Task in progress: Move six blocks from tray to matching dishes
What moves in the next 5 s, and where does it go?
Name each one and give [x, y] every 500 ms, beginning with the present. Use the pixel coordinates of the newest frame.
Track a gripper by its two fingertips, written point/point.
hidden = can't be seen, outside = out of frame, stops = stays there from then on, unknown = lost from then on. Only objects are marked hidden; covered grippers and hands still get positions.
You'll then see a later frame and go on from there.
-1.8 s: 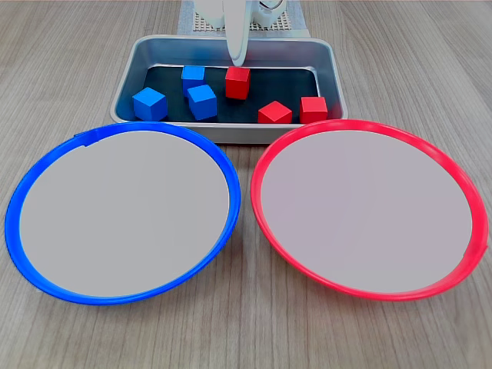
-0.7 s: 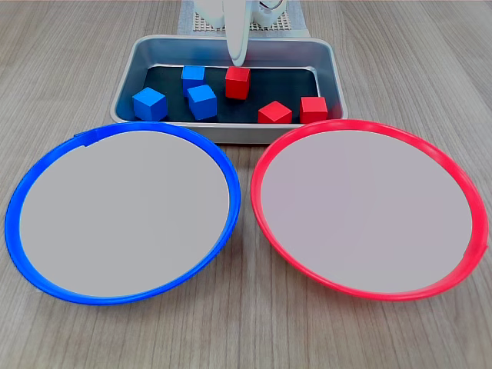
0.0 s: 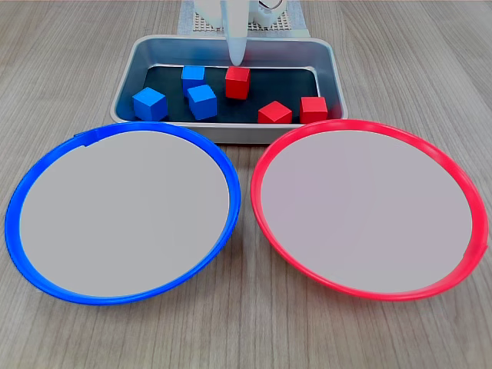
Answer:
red block: [238, 82] [236, 79] [252, 100] [295, 158] [338, 215] stops
red block: [274, 115] [274, 115] [274, 115] [274, 115] [274, 115] [274, 115] [268, 93] [379, 164] [375, 230] [367, 242] [367, 242]
white robot gripper: [237, 60]/[237, 65] [233, 64]/[238, 78] [234, 63]/[242, 81] [241, 54]/[252, 67] [248, 45]/[262, 54] [252, 88]/[288, 103] [253, 90]/[284, 106] [360, 139]/[406, 173] [316, 92]/[334, 103] [294, 56]/[301, 87] [305, 94]/[316, 125]

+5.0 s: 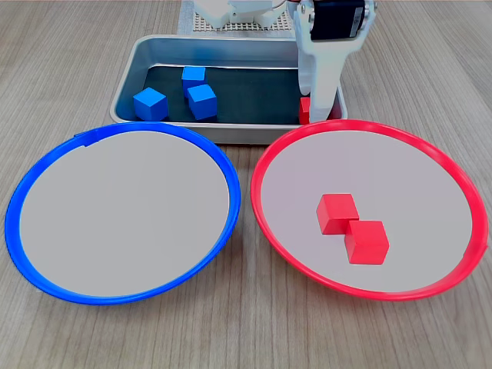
red block: [313, 111] [316, 81] [350, 155] [372, 212] stops
blue block: [194, 81] [194, 81] [194, 81] [194, 81] [194, 81] [194, 81] [193, 78] [166, 112] [130, 177] [129, 244] [129, 244]
blue block: [202, 102] [202, 102] [202, 102] [202, 102] [202, 102] [202, 102] [206, 104] [208, 105] [208, 105] [207, 103] [202, 91]
white robot gripper: [305, 94]/[316, 125] [306, 75]/[313, 98] [327, 110]/[367, 126] [249, 64]/[275, 71] [185, 44]/[185, 48] [183, 67]/[181, 80] [191, 68]/[192, 87] [175, 102]/[172, 125] [152, 135]/[140, 159] [164, 82]/[164, 89] [175, 75]/[184, 89]

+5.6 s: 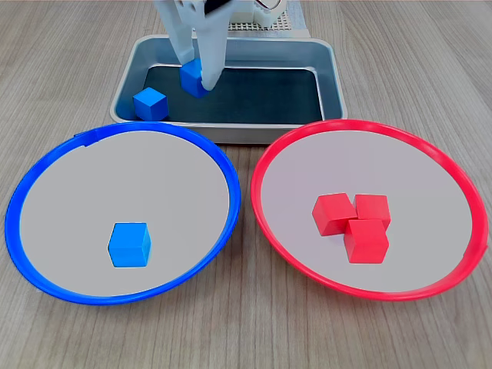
blue block: [196, 78] [174, 132] [153, 186] [140, 218] [140, 218] [139, 218] [136, 218] [133, 217] stops
blue block: [150, 105] [150, 105] [150, 105] [150, 105] [159, 98] [164, 113] [164, 163] [164, 212] [165, 232] stops
white robot gripper: [188, 66]/[208, 89] [181, 62]/[187, 89] [174, 58]/[167, 90] [172, 66]/[147, 102] [166, 74]/[150, 101] [176, 73]/[167, 92] [209, 59]/[204, 69] [241, 44]/[242, 47] [250, 46]/[251, 44] [242, 59]/[241, 54] [238, 66]/[235, 61]

